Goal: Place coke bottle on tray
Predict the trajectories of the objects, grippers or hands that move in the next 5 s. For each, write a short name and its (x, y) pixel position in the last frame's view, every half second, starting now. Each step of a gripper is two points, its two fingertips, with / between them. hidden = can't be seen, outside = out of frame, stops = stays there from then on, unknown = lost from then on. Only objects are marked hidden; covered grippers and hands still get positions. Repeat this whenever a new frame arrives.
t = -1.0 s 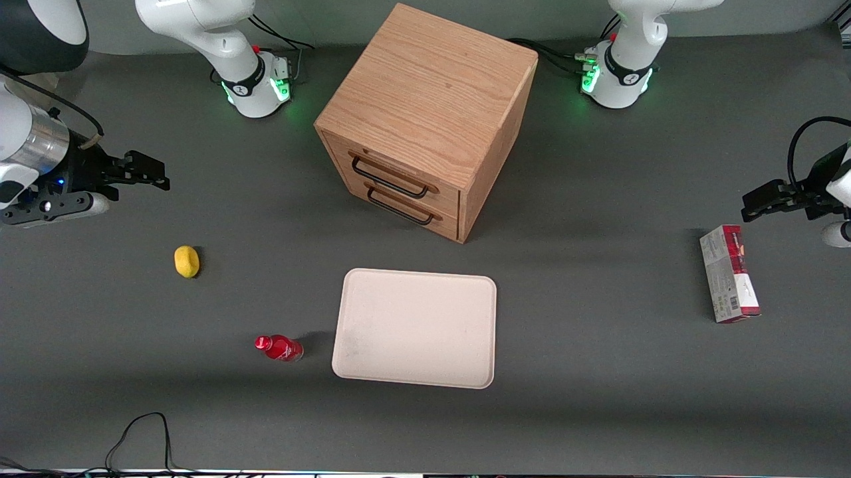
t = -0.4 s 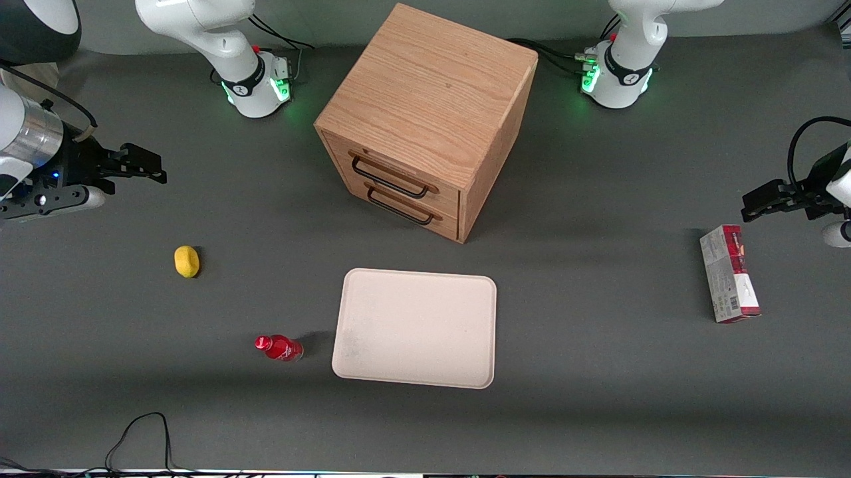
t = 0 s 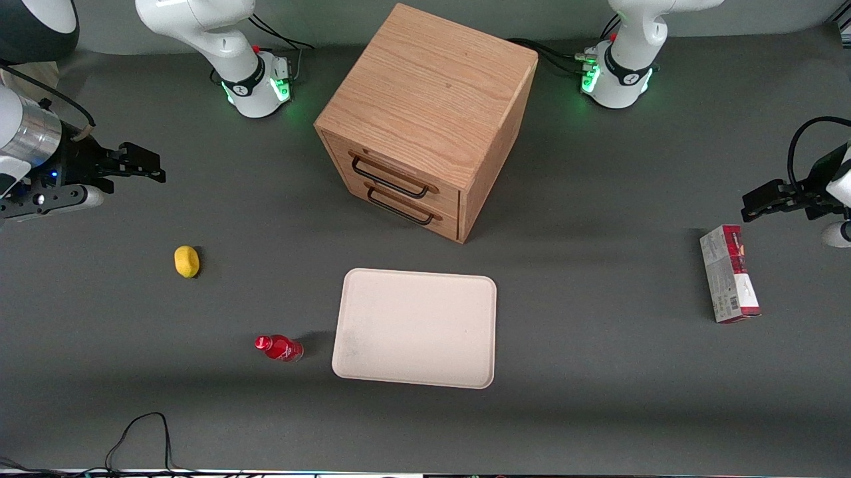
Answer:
red coke bottle: (279, 348) (279, 348) (279, 348) (279, 348) (279, 348) (279, 348) (279, 348) (279, 348) (278, 345) (250, 299) (197, 232)
gripper: (115, 188)/(163, 178) (108, 194)/(157, 184) (164, 257)/(213, 255) (187, 279)/(236, 279) (215, 314)/(260, 314) (242, 336)/(284, 336) (244, 340)/(284, 340) (256, 340)/(276, 341) (259, 339)/(273, 339) (226, 293)/(241, 293) (164, 219)/(181, 218)

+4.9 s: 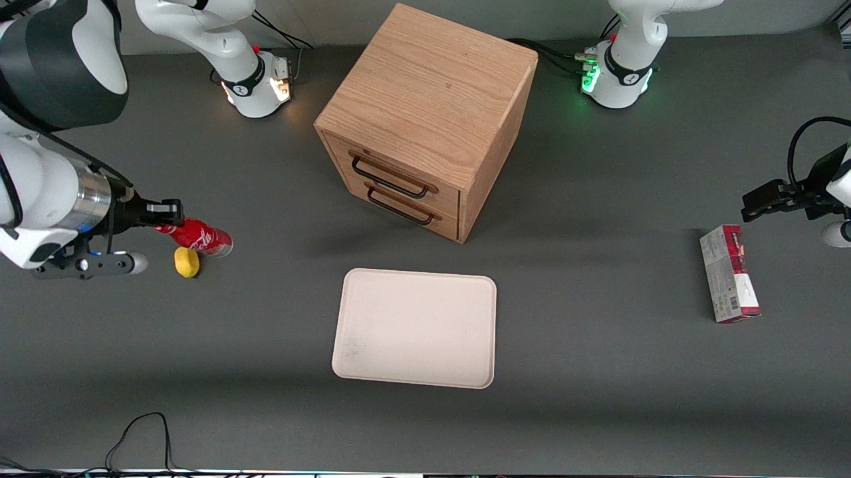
red coke bottle: (197, 236) (202, 201) (210, 208) (270, 269) (313, 324) (339, 342) (345, 346) stops
gripper: (164, 223)/(181, 222) (170, 183)/(186, 182) (175, 187)/(191, 186) (256, 258)/(271, 260) (301, 318)/(314, 323) (321, 326)/(333, 331) (326, 330)/(339, 334) (320, 329)/(344, 338) (311, 326)/(349, 340) (300, 324)/(338, 339) (193, 275)/(238, 277)

